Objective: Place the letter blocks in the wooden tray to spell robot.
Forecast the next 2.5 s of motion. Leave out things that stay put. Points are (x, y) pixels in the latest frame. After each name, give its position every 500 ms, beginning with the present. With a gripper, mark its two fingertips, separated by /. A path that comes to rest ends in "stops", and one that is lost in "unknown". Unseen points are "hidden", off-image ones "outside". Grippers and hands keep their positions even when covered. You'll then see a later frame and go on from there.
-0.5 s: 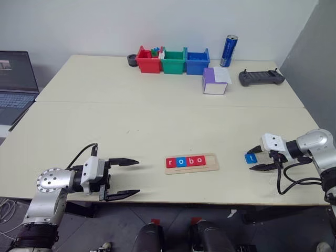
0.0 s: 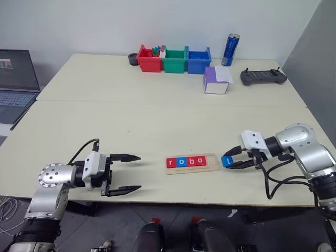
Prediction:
blue letter t block: (227, 161) (214, 161) (211, 159) (211, 159) (212, 160) (214, 162)
right gripper: (223, 155)/(226, 167) (209, 156)/(213, 167) (207, 154)/(210, 165) (206, 153)/(209, 165) (219, 144)/(220, 160) (234, 132)/(234, 155)

